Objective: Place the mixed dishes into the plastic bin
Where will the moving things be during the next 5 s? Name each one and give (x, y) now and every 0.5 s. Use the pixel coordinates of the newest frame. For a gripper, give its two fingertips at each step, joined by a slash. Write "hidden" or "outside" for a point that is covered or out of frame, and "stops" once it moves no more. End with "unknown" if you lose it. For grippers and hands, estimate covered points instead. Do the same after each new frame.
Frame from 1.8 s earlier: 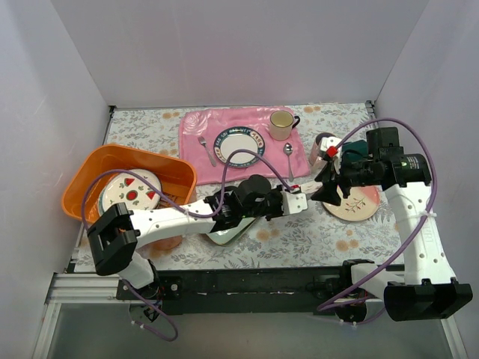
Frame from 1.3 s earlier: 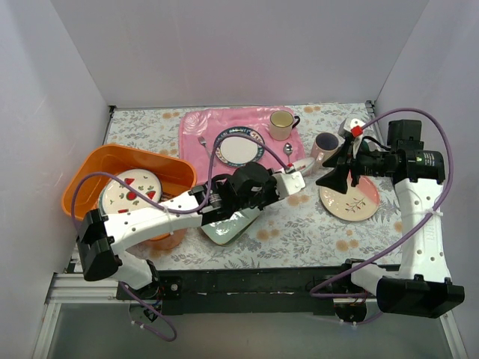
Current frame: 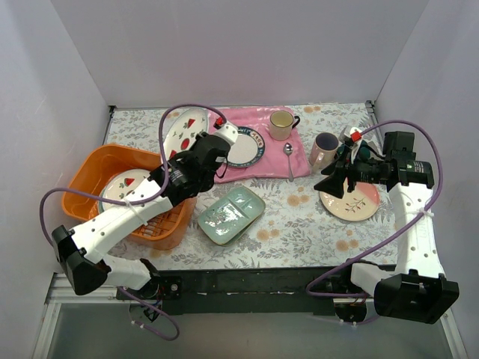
white watermelon-pattern plate: (186, 137) (138, 155) (133, 167) (129, 180) (129, 187) (130, 192) stops
robot's left gripper: (193, 150)/(195, 151) (150, 163)/(153, 163) (139, 181)/(142, 182) (139, 187)/(141, 188) (139, 190)/(146, 192) (135, 191)/(153, 198) (133, 188)/(159, 198) (143, 186)/(171, 194) (153, 176)/(182, 177) (162, 164)/(189, 160) (175, 161)/(197, 156)
robot's right gripper: (314, 185)/(321, 172) (314, 188)/(321, 174) (314, 189)/(321, 175) (314, 190)/(321, 177) (314, 190)/(321, 177) (314, 191)/(321, 178) (314, 191)/(321, 178) (316, 193)/(323, 179) (324, 203)/(332, 188) (330, 219)/(340, 205) (330, 226)/(339, 214)

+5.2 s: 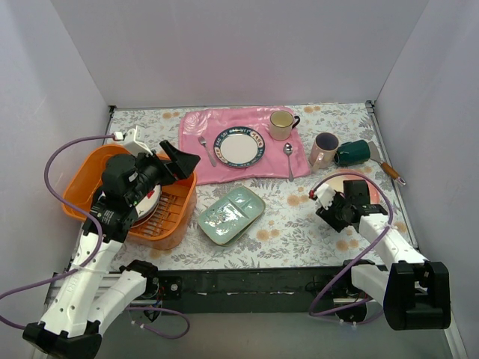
pink and cream plate: (349, 194) (348, 196) (344, 199) (325, 205) (315, 207) (313, 206) (312, 205) (305, 198) (295, 190) (286, 182) (259, 161)
robot's left gripper: (178, 162)/(199, 156) (188, 163)/(207, 160) (215, 169)/(232, 180) (259, 202)/(266, 230) (283, 197)/(289, 226) (299, 198)/(301, 227) (305, 214)/(305, 219) (304, 209)/(305, 212) (291, 207)/(291, 211) (286, 184)/(287, 188) (261, 164)/(262, 168)
robot's right gripper: (331, 223)/(339, 212) (335, 214)/(335, 214) (334, 226)/(334, 226) (323, 223)/(323, 223) (317, 223)/(317, 223) (314, 222)/(314, 222) (312, 216)/(312, 216) (313, 201)/(316, 190) (321, 178)/(328, 165) (321, 179)/(329, 168) (321, 181)/(329, 170)

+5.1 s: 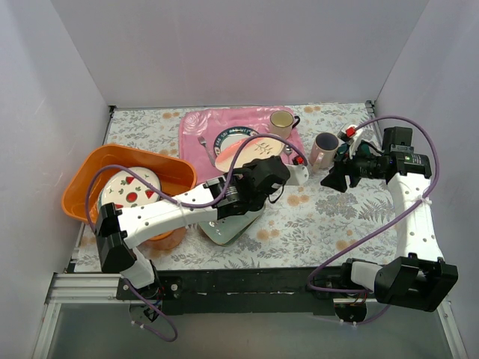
pink and cream plate: (249, 154) (219, 136) (180, 140) (159, 156) (137, 173) (127, 183) (128, 188) (130, 191) stops
robot's left gripper: (257, 160)/(258, 164) (227, 139)/(230, 143) (188, 142)/(191, 144) (152, 154)/(155, 156) (136, 170)/(139, 172) (136, 180)/(140, 182) (133, 182)/(147, 188) (133, 184)/(156, 195) (134, 185)/(160, 196) (137, 181)/(165, 190) (146, 176)/(175, 181)
robot's right gripper: (321, 182)/(329, 171) (320, 184)/(329, 173) (320, 185)/(328, 175) (320, 187)/(328, 177) (319, 191)/(327, 181) (319, 191)/(327, 181) (319, 193)/(326, 183) (319, 193)/(326, 183) (319, 193)/(326, 183) (319, 194)/(326, 183) (317, 200)/(322, 187)

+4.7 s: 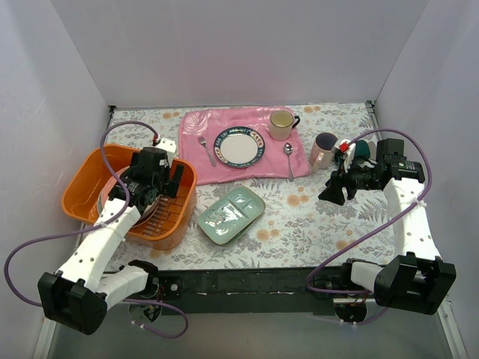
robot's left gripper: (140, 178)/(169, 185) (149, 174)/(179, 178) (154, 169)/(183, 169) (149, 166)/(178, 164) (142, 175)/(170, 171) (136, 181)/(164, 175) stops
robot's right gripper: (318, 196)/(325, 184) (315, 203)/(319, 187) (306, 214)/(304, 184) (279, 223)/(269, 196) (248, 230)/(235, 210) (237, 229)/(233, 222) (238, 230)/(234, 224) (240, 236)/(232, 225) (241, 239)/(233, 229) (248, 244)/(240, 235) (244, 237)/(241, 234)

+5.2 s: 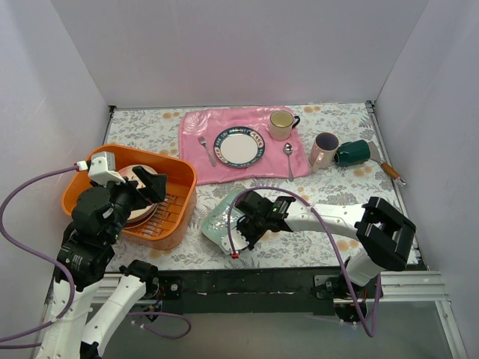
green divided rectangular dish: (231, 217) (232, 215) (238, 211) (245, 205) (251, 199) (259, 197) (262, 200) (263, 204) (263, 208) (262, 210) (259, 211)
robot's left gripper: (137, 180)/(165, 174) (151, 172)/(177, 171) (189, 172)/(209, 180) (209, 178)/(219, 196) (244, 191)/(251, 210) (261, 205)/(266, 229) (266, 201)/(272, 224) (260, 199)/(266, 227) (261, 206)/(263, 230) (262, 223)/(261, 226) (257, 220)/(257, 223)
robot's right gripper: (242, 236)/(241, 234) (245, 233)/(245, 232) (254, 229)/(253, 228) (262, 217)/(262, 216) (272, 212)/(272, 211) (274, 210)/(274, 209) (278, 214)/(277, 213) (278, 213)/(277, 212) (279, 217)/(278, 217) (279, 217)/(279, 217) (276, 213)/(273, 202)

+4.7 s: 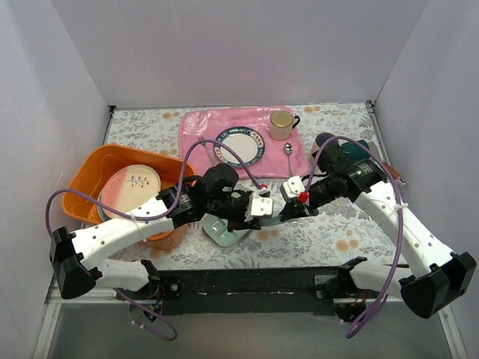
green divided rectangular dish: (262, 212) (256, 211) (242, 209) (213, 186) (186, 168) (162, 160) (137, 167) (123, 178) (119, 182) (115, 182) (113, 182)
robot's left gripper: (261, 223)/(261, 227) (251, 219)/(252, 223) (246, 202)/(247, 206) (229, 175)/(231, 179) (198, 177)/(201, 180) (171, 163)/(174, 165) (149, 171)/(152, 173) (140, 182)/(143, 184) (136, 183)/(139, 185) (130, 181)/(146, 190) (128, 170)/(155, 181)
robot's right gripper: (279, 217)/(279, 217) (276, 211)/(271, 191) (288, 184)/(290, 163) (295, 184)/(300, 166) (295, 187)/(300, 169) (296, 187)/(301, 170) (297, 187)/(303, 169) (298, 187)/(304, 170) (298, 189)/(304, 172) stops

